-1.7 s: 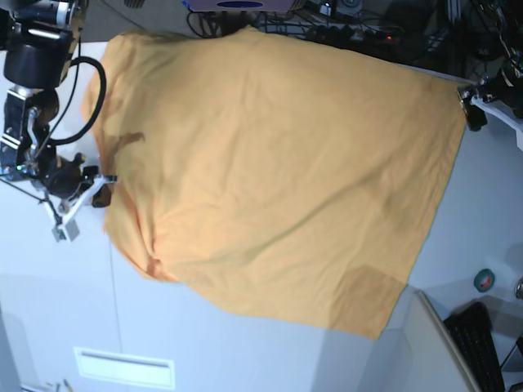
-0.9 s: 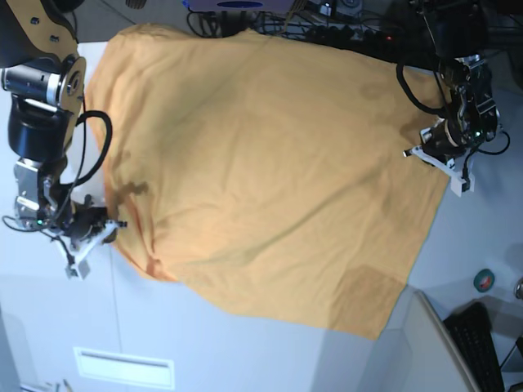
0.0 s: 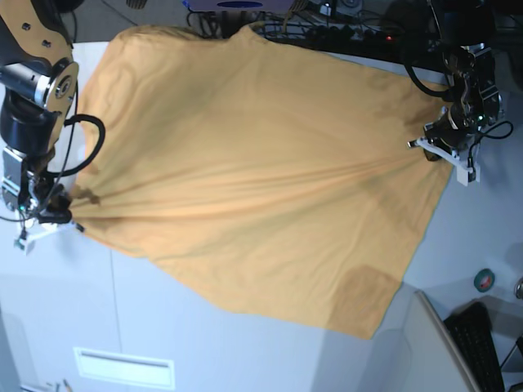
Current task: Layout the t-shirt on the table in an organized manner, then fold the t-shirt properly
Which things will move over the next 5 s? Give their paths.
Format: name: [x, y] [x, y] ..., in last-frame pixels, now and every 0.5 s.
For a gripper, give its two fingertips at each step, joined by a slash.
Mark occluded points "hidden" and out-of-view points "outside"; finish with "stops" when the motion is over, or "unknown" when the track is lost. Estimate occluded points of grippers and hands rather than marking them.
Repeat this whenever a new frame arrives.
orange t-shirt: [270, 175] [271, 172] [272, 170] [275, 169] [290, 163] [291, 163] [293, 163] [286, 165] [271, 168] [264, 169] [256, 170]
robot's left gripper: [429, 145]/[429, 145] [430, 135]/[430, 135] [430, 134]/[430, 134] [429, 134]/[429, 134] [430, 135]/[430, 135] [430, 135]/[430, 135] [430, 135]/[430, 135] [430, 134]/[430, 134] [426, 135]/[426, 135] [426, 145]/[426, 145] [426, 166]/[426, 166]
robot's right gripper: [54, 222]/[54, 222] [93, 259]/[93, 259] [147, 241]/[123, 239] [139, 253]/[138, 253] [203, 159]/[202, 160] [192, 185]/[160, 194] [167, 182]/[138, 184] [158, 176]/[157, 176] [94, 277]/[93, 277] [63, 308]/[38, 298] [99, 176]/[99, 176]

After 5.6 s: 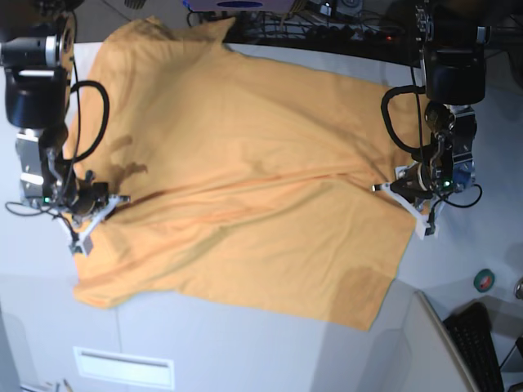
orange t-shirt: [242, 181] [227, 196] [227, 196] [221, 204] [214, 211] [209, 217] stops
robot's left gripper: [397, 187]/[397, 187] [374, 230]/[373, 230] [415, 214]/[415, 214] [400, 170]/[400, 170] [369, 190]/[369, 190] [368, 181]/[368, 181] [430, 150]/[429, 151] [422, 147]/[399, 165] [392, 168]/[381, 176] [385, 166]/[385, 166] [390, 164]/[390, 165]
robot's right gripper: [109, 206]/[109, 206] [78, 253]/[78, 253] [41, 235]/[41, 235] [90, 125]/[90, 125] [74, 170]/[74, 170] [60, 177]/[60, 177] [59, 152]/[37, 145] [75, 118]/[48, 108] [73, 109]/[46, 99] [72, 117]/[48, 106] [79, 116]/[63, 110]

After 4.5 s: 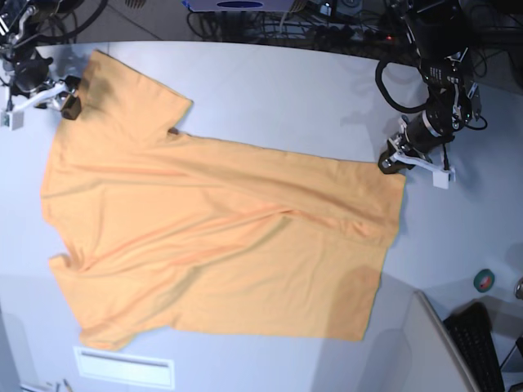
orange t-shirt: [209, 216] [211, 215] [212, 214] [219, 195] [221, 191] [226, 180] [225, 184] [223, 203] [222, 221] [220, 225] [219, 226]
robot's left gripper: [385, 166]/[385, 166] [390, 164]/[390, 165] [392, 162]/[391, 162] [406, 122]/[406, 122] [403, 92]/[402, 92] [418, 82]/[418, 82] [417, 73]/[417, 73] [423, 137]/[422, 137] [402, 171]/[402, 171] [405, 202]/[405, 203] [393, 207]/[391, 208]
robot's right gripper: [72, 117]/[48, 106] [79, 116]/[63, 110] [81, 112]/[80, 112] [67, 87]/[67, 87] [62, 82]/[61, 82] [56, 68]/[55, 68] [62, 71]/[61, 71] [49, 138]/[48, 138] [57, 189]/[57, 189] [56, 214]/[55, 214] [61, 219]/[57, 219]

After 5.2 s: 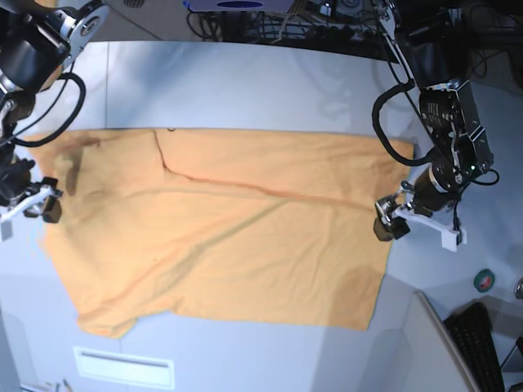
orange t-shirt: [218, 226] [218, 226] [218, 226] [221, 217] [234, 180] [237, 169] [237, 164] stops
robot's left gripper: [416, 215]/[381, 233] [425, 149]/[396, 172] [404, 145]/[387, 165] [395, 140]/[394, 140] [414, 102]/[413, 102] [418, 92]/[417, 93] [418, 90]/[417, 91] [458, 98]/[432, 118] [478, 142]/[448, 156] [455, 149]/[455, 149] [453, 145]/[452, 145]
robot's right gripper: [51, 224]/[34, 219] [33, 145]/[16, 132] [44, 154]/[34, 138] [41, 140]/[41, 140] [62, 89]/[61, 89] [58, 81]/[58, 81] [59, 73]/[58, 72] [31, 95]/[20, 90] [46, 227]/[35, 223] [62, 229]/[46, 223] [65, 222]/[64, 222]

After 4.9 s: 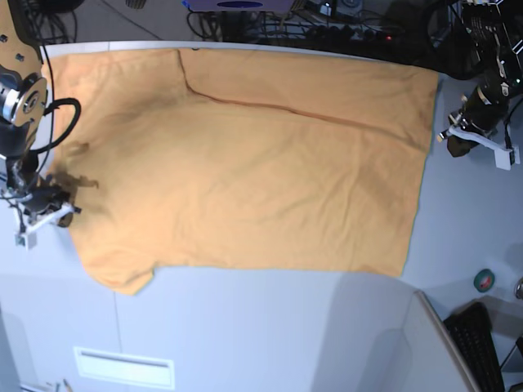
robot's left gripper: [454, 150]/[453, 150] [442, 143]/[442, 143] [437, 145]/[437, 145] [437, 145]/[436, 145] [438, 145]/[438, 145] [438, 145]/[438, 145] [438, 150]/[438, 150] [428, 214]/[397, 229] [409, 230]/[385, 243] [434, 230]/[408, 242] [413, 223]/[388, 234]
robot's right gripper: [67, 224]/[61, 221] [65, 215]/[65, 215] [73, 189]/[72, 189] [92, 188]/[67, 187] [73, 241]/[57, 234] [81, 224]/[67, 216] [86, 219]/[83, 217] [84, 218]/[84, 217] [76, 219]/[75, 219] stops

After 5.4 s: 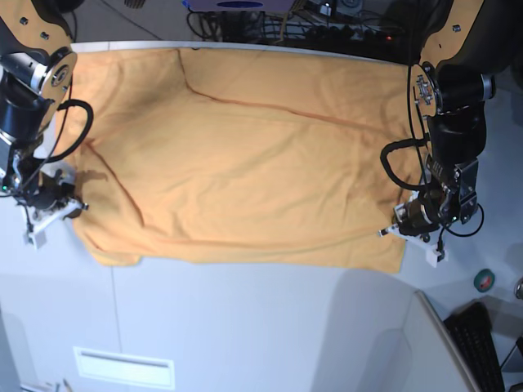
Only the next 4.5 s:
orange t-shirt: [242, 158] [241, 153] [239, 147] [239, 145] [239, 145] [239, 145] [239, 145] [239, 148] [238, 158] [238, 167]
robot's left gripper: [398, 225]/[397, 226] [405, 217]/[404, 217] [404, 161]/[403, 161] [459, 178]/[425, 188] [434, 194]/[405, 206] [425, 206]/[396, 219] [414, 207]/[402, 213] [409, 214]/[408, 214] [415, 260]/[414, 260] [402, 292]/[400, 292]
robot's right gripper: [75, 218]/[74, 218] [77, 218]/[76, 218] [77, 212]/[77, 212] [77, 213]/[77, 213] [75, 214]/[75, 214] [77, 214]/[77, 214] [77, 214]/[77, 213] [77, 217]/[77, 216] [71, 258]/[70, 257] [62, 279]/[61, 279]

